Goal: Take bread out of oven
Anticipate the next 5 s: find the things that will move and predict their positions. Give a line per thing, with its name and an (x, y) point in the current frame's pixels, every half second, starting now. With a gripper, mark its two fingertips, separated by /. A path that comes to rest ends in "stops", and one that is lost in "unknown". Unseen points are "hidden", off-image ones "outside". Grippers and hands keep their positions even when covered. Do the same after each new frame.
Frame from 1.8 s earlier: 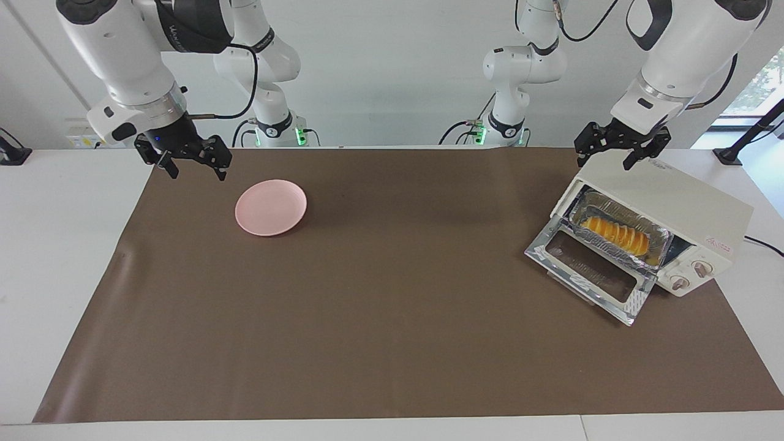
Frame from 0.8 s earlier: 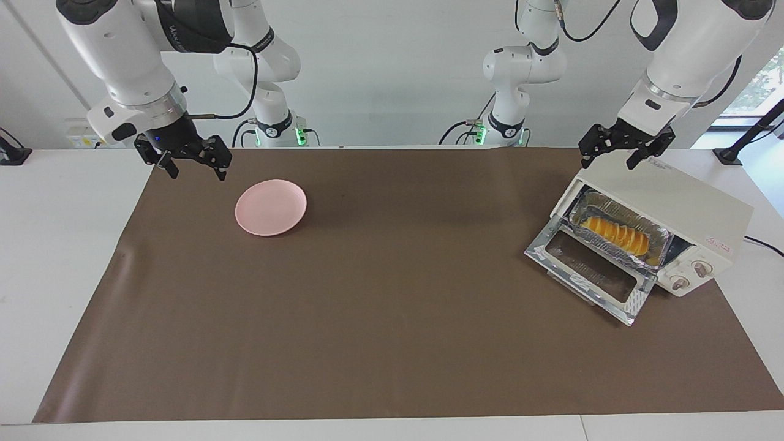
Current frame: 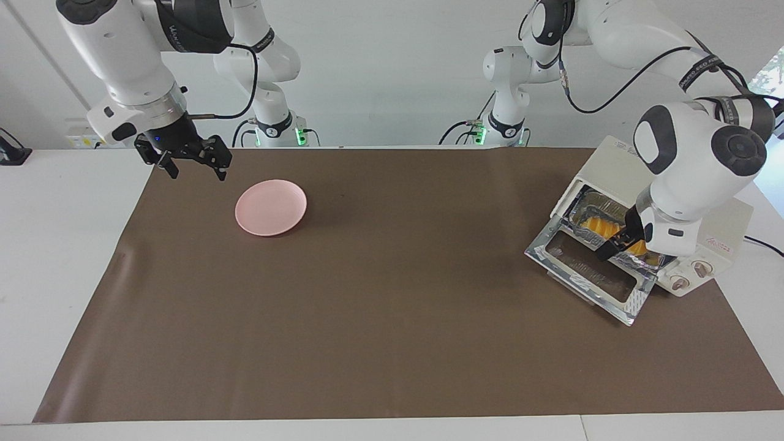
foil tray: (619, 229) (619, 229) (619, 229) (619, 229) (619, 229) (618, 230) (616, 234) (569, 243) (503, 246) (454, 237) (407, 234)
ridged yellow bread: (616, 234) (616, 234) (616, 234) (616, 234) (616, 234) (615, 236) (613, 242) (566, 251) (498, 252) (445, 243) (400, 239)
robot's left gripper: (602, 256)/(632, 237) (602, 275)/(619, 247) (596, 268)/(613, 239) (592, 268)/(608, 240) (592, 272)/(608, 244) (588, 267)/(602, 244) (595, 256)/(595, 255) (561, 266)/(562, 266) (469, 255)/(470, 255) (418, 240)/(419, 240) (378, 230)/(378, 230)

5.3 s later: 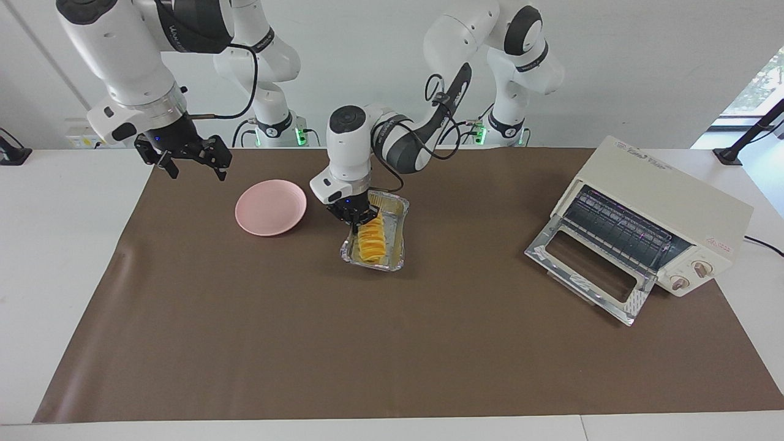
foil tray: (376, 232) (369, 230) (365, 235) stops
robot's left gripper: (353, 229)/(354, 229) (348, 230)/(349, 230) (342, 231)/(350, 232) (363, 239)/(401, 239) (531, 223)/(577, 224) (591, 200)/(636, 202) (597, 176)/(639, 178) (583, 165)/(624, 168) (579, 168)/(620, 171) stops
robot's right gripper: (177, 175)/(221, 177) (177, 175)/(221, 177) (177, 175)/(221, 177) (178, 175)/(222, 177) (205, 178)/(249, 178) (276, 204)/(314, 202) (316, 215)/(351, 216) (317, 216)/(351, 218) (320, 217)/(352, 220) (331, 219)/(354, 221) (338, 223)/(345, 223)

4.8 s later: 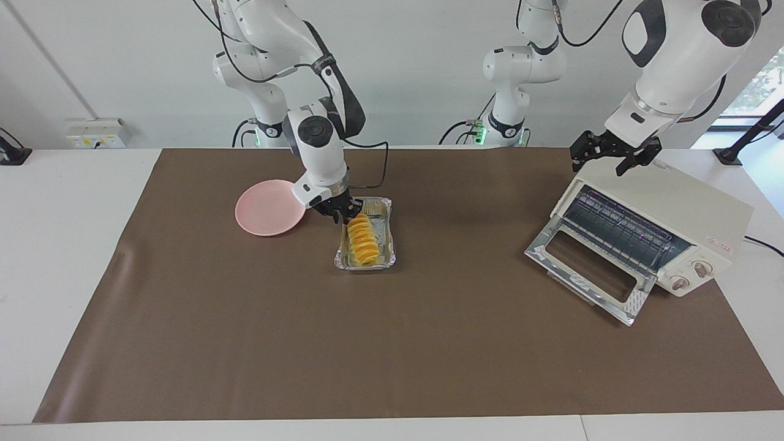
foil tray: (365, 234) (353, 244) (279, 266) (251, 269) stops
ridged yellow bread: (363, 239) (351, 248) (281, 271) (253, 273) (254, 271) (254, 271) (254, 271) (257, 271) (259, 266) (243, 233) (260, 198)
robot's right gripper: (336, 222)/(347, 222) (339, 226)/(339, 226) (268, 253)/(269, 253) (231, 253)/(232, 253) (233, 250)/(239, 250) (216, 251)/(246, 252) (231, 262)/(264, 261) (246, 268)/(268, 267) (254, 265)/(258, 265) (237, 232)/(240, 231) (251, 188)/(254, 188)

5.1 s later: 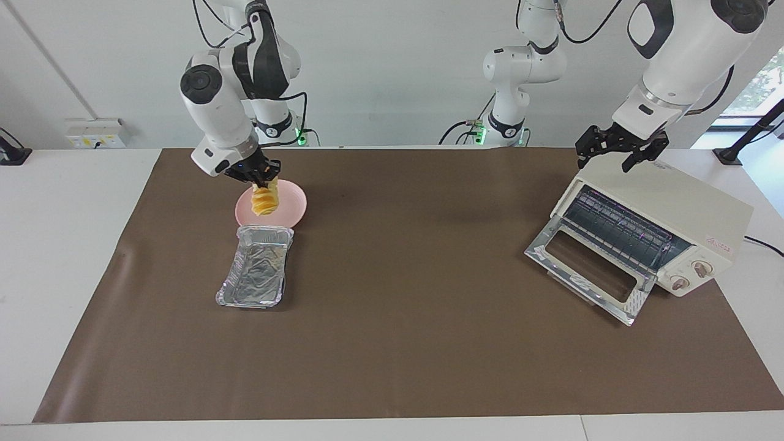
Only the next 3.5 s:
ridged yellow bread: (266, 190) (275, 199) (277, 202) stops
robot's right gripper: (261, 187)/(263, 187) (272, 195)/(274, 195) (274, 202)/(276, 202) (263, 205)/(282, 204) (215, 179)/(254, 179) (182, 146)/(223, 148) (174, 151)/(216, 155) (170, 154)/(212, 158)

